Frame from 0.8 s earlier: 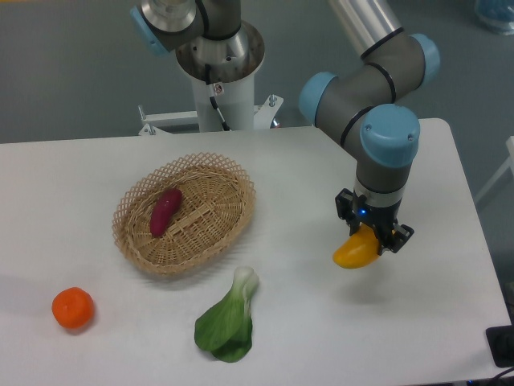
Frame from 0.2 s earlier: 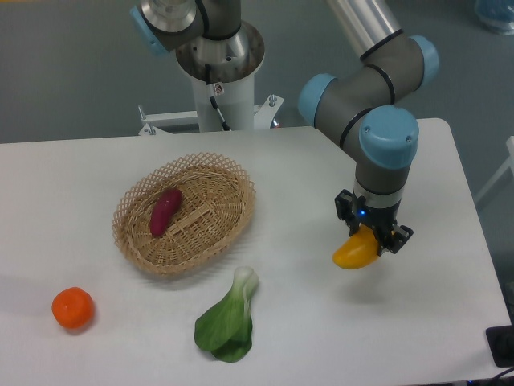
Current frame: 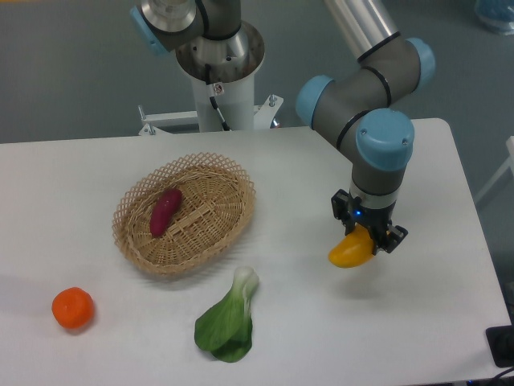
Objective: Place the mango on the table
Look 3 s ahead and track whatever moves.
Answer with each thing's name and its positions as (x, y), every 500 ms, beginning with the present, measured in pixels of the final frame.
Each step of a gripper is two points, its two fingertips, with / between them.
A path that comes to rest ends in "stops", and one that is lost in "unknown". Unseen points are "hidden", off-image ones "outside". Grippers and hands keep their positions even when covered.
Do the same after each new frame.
yellow mango: (353, 247) (342, 239) (346, 231) (350, 224) (352, 219) stops
gripper: (372, 249)/(356, 238) (358, 241)/(344, 231) (367, 221)/(356, 210) (370, 226)/(344, 199) (382, 232)/(352, 203) (394, 243)/(362, 213) (401, 256)/(366, 226)

